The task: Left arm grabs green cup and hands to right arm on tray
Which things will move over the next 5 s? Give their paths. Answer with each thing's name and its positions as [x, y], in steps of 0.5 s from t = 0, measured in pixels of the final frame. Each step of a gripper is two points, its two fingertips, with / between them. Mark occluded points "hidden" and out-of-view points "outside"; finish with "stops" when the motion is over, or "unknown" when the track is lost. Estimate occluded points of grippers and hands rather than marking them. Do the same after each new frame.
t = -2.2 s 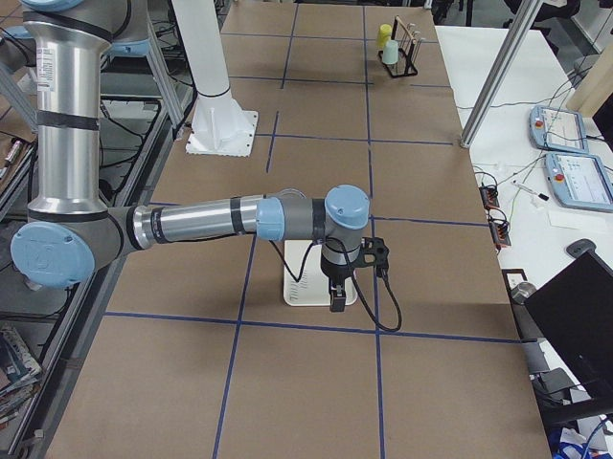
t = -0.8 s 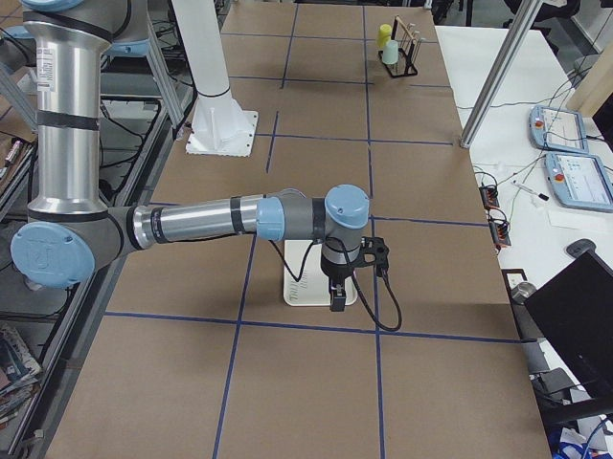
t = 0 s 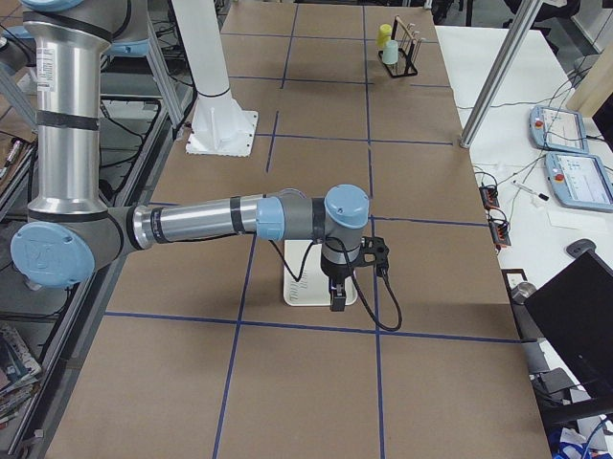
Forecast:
robot's left gripper: outside outside outside [375, 6]/[377, 16] [380, 19]/[385, 30] [387, 26]/[393, 37] [389, 35]/[395, 45] [387, 40]/[393, 51] [386, 44]/[391, 55] stops

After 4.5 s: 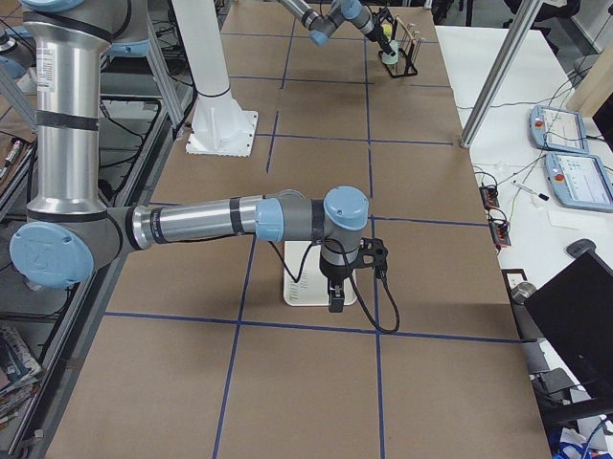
pale green cup: [390, 53] [390, 53] [390, 53] [390, 53] [390, 53] [393, 48] [396, 40] [399, 28] [399, 29] [389, 38] [374, 50]
robot's left gripper: [386, 47]/[391, 58] [387, 48]/[392, 59] [387, 48]/[392, 59] [388, 47]/[392, 59] [389, 48]/[393, 58] [392, 46]/[394, 54] [396, 37]/[399, 45] [399, 23]/[402, 31] [398, 23]/[402, 29] [391, 36]/[396, 38] [377, 50]/[384, 46]
robot's right gripper: [330, 277]/[333, 308] [330, 277]/[333, 308] [330, 277]/[333, 308] [330, 277]/[333, 308] [331, 276]/[333, 308] [331, 276]/[333, 307] [331, 276]/[333, 307] [331, 274]/[334, 306] [338, 247]/[343, 278] [357, 204]/[359, 233] [360, 152]/[362, 181]

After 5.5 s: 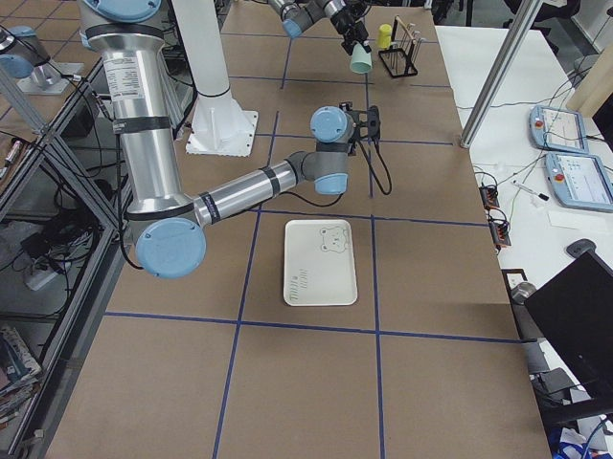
pale green cup: [360, 60] [347, 62] [334, 63] [326, 67] stops
robot's left gripper: [359, 64]/[366, 56] [339, 69]/[343, 56] [332, 72]/[336, 58] [328, 75]/[332, 60] [325, 79]/[330, 65] stops
robot's right gripper: [350, 115]/[352, 143] [328, 80]/[330, 107] [316, 57]/[315, 83] [318, 55]/[316, 80] [325, 52]/[322, 77] [328, 50]/[325, 74] [330, 49]/[327, 73] [330, 50]/[328, 70] [328, 54]/[327, 66] [327, 58]/[327, 65] [327, 59]/[326, 67]

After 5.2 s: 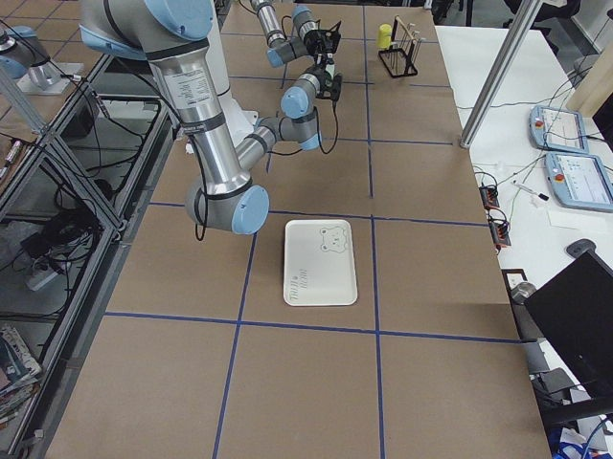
pale green cup: [327, 68] [325, 68] [324, 69] [324, 72] [326, 77] [332, 89] [355, 119] [358, 152] [358, 186] [351, 210] [340, 227]
robot's left gripper: [326, 81]/[330, 67] [325, 81]/[330, 67] [325, 81]/[331, 61] [327, 80]/[334, 60] [338, 76]/[346, 56] [361, 76]/[369, 62] [368, 63]/[375, 61] [361, 31]/[362, 36] [350, 5]/[346, 14] outside outside
robot's right gripper: [326, 60]/[325, 67] [325, 62]/[325, 68] [323, 63]/[323, 64] [321, 61]/[321, 62] [319, 62]/[319, 63] [332, 80]/[332, 81] [356, 112]/[356, 113] [356, 137]/[357, 138] [356, 178]/[356, 179] [346, 211]/[347, 212] [344, 227]/[344, 228]

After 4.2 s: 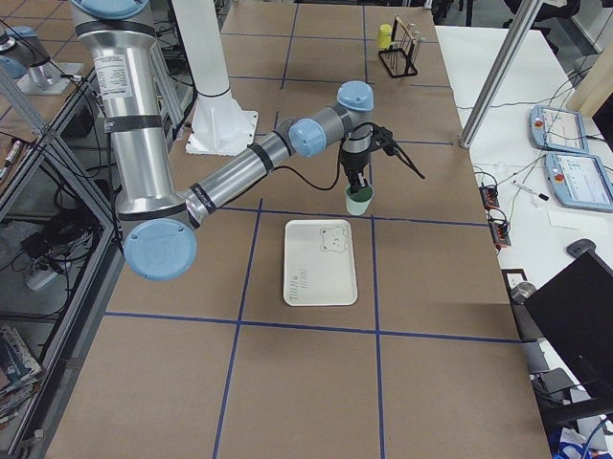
pale green cup: [358, 199] [347, 217] [336, 234] [326, 250] [322, 255] [322, 255] [322, 255] [322, 255] hidden hidden hidden
robot's left gripper: outside/[341, 5] outside outside outside outside outside outside outside outside/[332, 1] outside/[326, 3] outside/[323, 2]
robot's right gripper: [353, 191]/[353, 192] [347, 220]/[347, 221] [339, 230]/[339, 231] [323, 242]/[323, 243] [319, 245]/[320, 247] [318, 231]/[322, 247] [325, 229]/[331, 252] [317, 260]/[327, 288] [291, 284]/[298, 316] stops

